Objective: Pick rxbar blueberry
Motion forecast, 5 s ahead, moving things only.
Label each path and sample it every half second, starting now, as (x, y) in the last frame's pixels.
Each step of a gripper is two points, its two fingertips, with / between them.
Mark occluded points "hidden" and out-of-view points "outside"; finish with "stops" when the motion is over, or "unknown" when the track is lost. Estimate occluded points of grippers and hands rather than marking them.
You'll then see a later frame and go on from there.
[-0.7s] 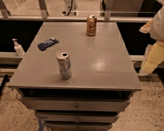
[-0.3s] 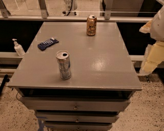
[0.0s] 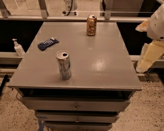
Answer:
blue rxbar blueberry snack bar: (48, 44) (48, 44) (48, 44) (48, 44) (48, 44) (48, 44) (48, 44) (48, 44) (46, 45) (44, 44) (46, 43)
robot gripper: (139, 71)/(136, 29) (118, 61)/(117, 25) (103, 55)/(103, 23) (89, 53)/(93, 23) (74, 51)/(83, 25) (64, 52)/(73, 28) (54, 53)/(64, 31) (46, 51)/(56, 34) (45, 46)/(51, 37) (46, 44)/(50, 39) (48, 42)/(50, 39)

